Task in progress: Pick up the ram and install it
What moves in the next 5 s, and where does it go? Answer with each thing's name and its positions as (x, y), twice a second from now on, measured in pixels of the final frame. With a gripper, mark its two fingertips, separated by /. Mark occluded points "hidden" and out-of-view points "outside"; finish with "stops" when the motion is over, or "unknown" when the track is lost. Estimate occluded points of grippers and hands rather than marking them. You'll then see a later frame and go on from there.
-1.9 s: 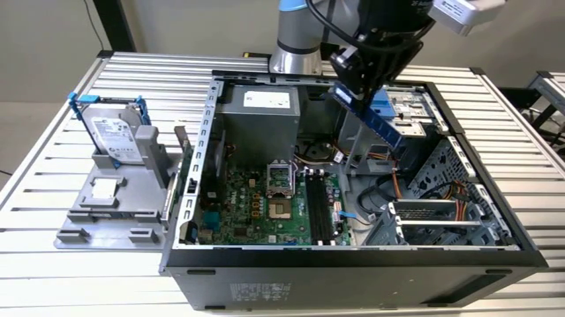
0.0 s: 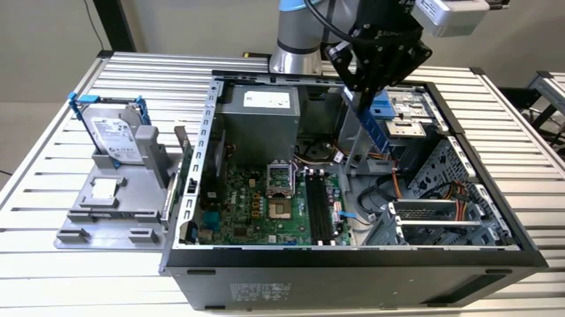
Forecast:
blue RAM stick: (366, 120) (365, 120) (364, 120) (363, 122) (364, 125) (363, 129) (362, 134) (361, 138) (360, 143) (359, 147) (357, 151)
gripper: (358, 110)/(358, 110) (358, 110)/(358, 110) (359, 110)/(359, 110) (359, 111)/(359, 111) (360, 114)/(360, 114) (362, 120)/(362, 120) (360, 124)/(360, 124) (359, 129)/(359, 129) (357, 133)/(357, 133) (355, 138)/(355, 138) (354, 142)/(354, 142)

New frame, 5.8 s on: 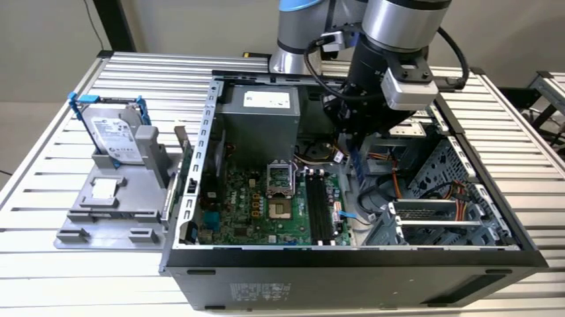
blue RAM stick: (355, 158) (353, 162) (351, 166) (348, 170) (346, 174) (344, 178) (342, 181) (342, 184) (341, 188) (340, 192) (337, 197)
gripper: (351, 148)/(351, 148) (350, 151)/(350, 151) (349, 154)/(349, 154) (346, 157)/(346, 157) (343, 161)/(343, 161) (341, 166)/(341, 166) (340, 168)/(340, 168) (339, 171)/(339, 171) (339, 176)/(339, 176) (336, 182)/(336, 182) (334, 187)/(334, 187)

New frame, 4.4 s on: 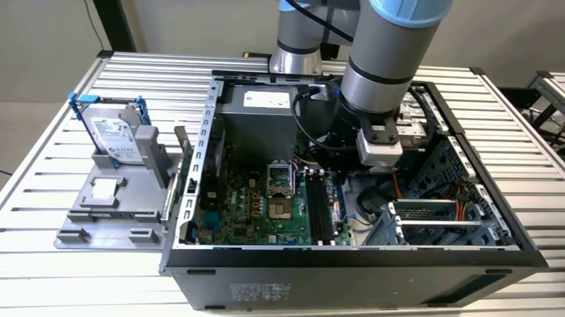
blue RAM stick: (340, 192) (337, 196) (335, 201) (332, 204) stops
gripper: (337, 181)/(337, 181) (334, 186)/(334, 186) (333, 191)/(333, 191) (330, 194)/(330, 194) stops

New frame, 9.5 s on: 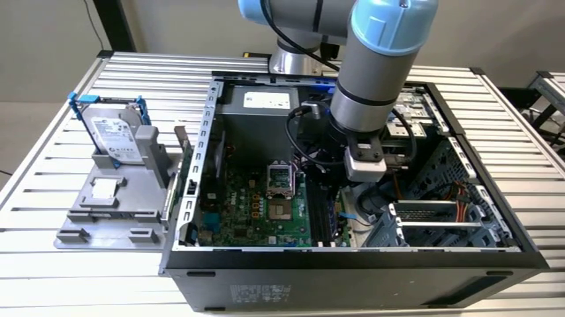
gripper: (328, 197)/(328, 197) (328, 197)/(328, 197) (328, 196)/(328, 196) (328, 196)/(328, 196) (328, 196)/(328, 196) (327, 198)/(327, 198) (327, 199)/(327, 199) (305, 195)/(351, 196) (306, 188)/(354, 190) (329, 193)/(329, 193) (328, 192)/(328, 192)

